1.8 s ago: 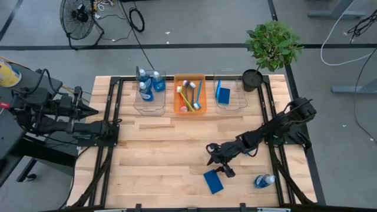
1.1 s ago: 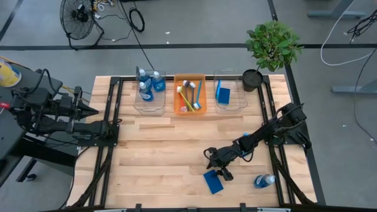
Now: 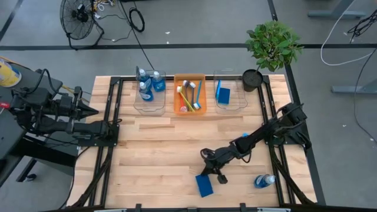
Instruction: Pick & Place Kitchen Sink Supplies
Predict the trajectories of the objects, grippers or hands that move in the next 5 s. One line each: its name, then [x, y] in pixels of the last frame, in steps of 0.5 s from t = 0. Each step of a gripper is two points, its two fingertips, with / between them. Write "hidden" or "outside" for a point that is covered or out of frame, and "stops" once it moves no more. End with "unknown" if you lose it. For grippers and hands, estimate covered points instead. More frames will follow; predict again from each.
dark blue sponge: [204, 185] [195, 173] [197, 146] [204, 111] [219, 95] [229, 88] [233, 91] [237, 96] stops
robot's right gripper: [202, 176]/[202, 175] [192, 166]/[192, 166] [196, 140]/[196, 140] [208, 104]/[208, 104] [227, 90]/[227, 90] [238, 84]/[238, 84] [242, 87]/[242, 87] [239, 86]/[242, 86] [231, 86]/[239, 84] [220, 94]/[226, 87] [225, 137]/[222, 128]

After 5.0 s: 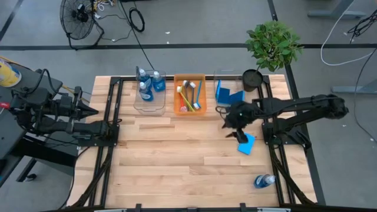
light blue sponge: [247, 144] [247, 144] hidden [247, 144] [247, 144] [247, 143] [245, 142] [239, 135] [230, 119] [231, 101] [230, 91]
robot's right gripper: [225, 137]/[222, 128] [235, 145]/[234, 136] [240, 150]/[241, 141] [241, 153]/[241, 144] [240, 155]/[243, 147] [244, 152]/[246, 147] [243, 151]/[243, 151] [238, 146]/[238, 146] [230, 128]/[230, 128] [232, 109]/[232, 109] [231, 97]/[231, 97]

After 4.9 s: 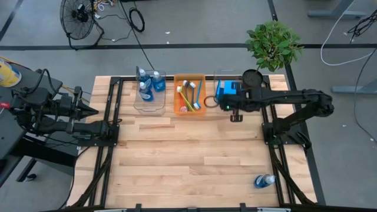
light blue sponge: [230, 91] [227, 92] [227, 94] [226, 95] stops
robot's right gripper: [230, 100]/[230, 100] [230, 90]/[230, 90] [227, 92]/[227, 92] [227, 95]/[227, 95] [227, 97]/[227, 96] [225, 100]/[228, 95] [217, 104]/[221, 98] [212, 113]/[213, 109] [217, 124]/[217, 124] [224, 118]/[224, 118] [222, 112]/[222, 112]

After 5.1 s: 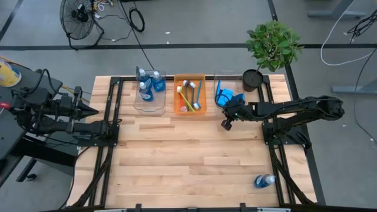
robot's right gripper: [222, 112]/[222, 112] [220, 116]/[220, 116] [213, 134]/[213, 134] [222, 148]/[222, 148] [244, 168]/[242, 166] [266, 177]/[258, 171] [275, 179]/[261, 170] [281, 187]/[267, 180] [277, 187]/[265, 178] stops

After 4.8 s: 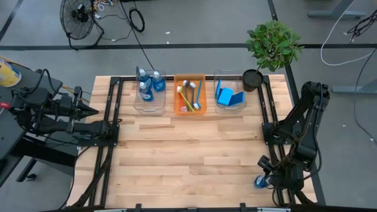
blue dish soap bottle: [264, 181] [264, 181] [264, 180] [264, 180] [264, 180] [264, 181] [264, 182] [264, 182] [264, 182] [262, 181] [245, 171]
robot's right gripper: [275, 186]/[266, 179] [272, 185]/[263, 178] [276, 187]/[264, 177] [276, 181]/[264, 173] [277, 178]/[265, 171] [279, 180]/[266, 173] [276, 185]/[264, 178] [274, 187]/[262, 180] [272, 186]/[266, 182] [270, 184]/[264, 181] [254, 176]/[249, 171]

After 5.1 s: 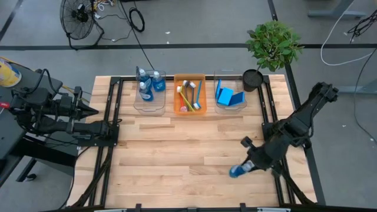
blue dish soap bottle: [242, 169] [215, 156] [190, 139] [176, 128] [174, 128] stops
robot's right gripper: [249, 172]/[245, 168] [222, 161]/[219, 155] [192, 139]/[191, 133] [173, 124]/[173, 119] [169, 124]/[170, 119] [170, 125]/[171, 121] [171, 127]/[173, 117] [174, 124]/[175, 113] [186, 123]/[185, 117] [204, 120]/[204, 119] [219, 116]/[219, 116]

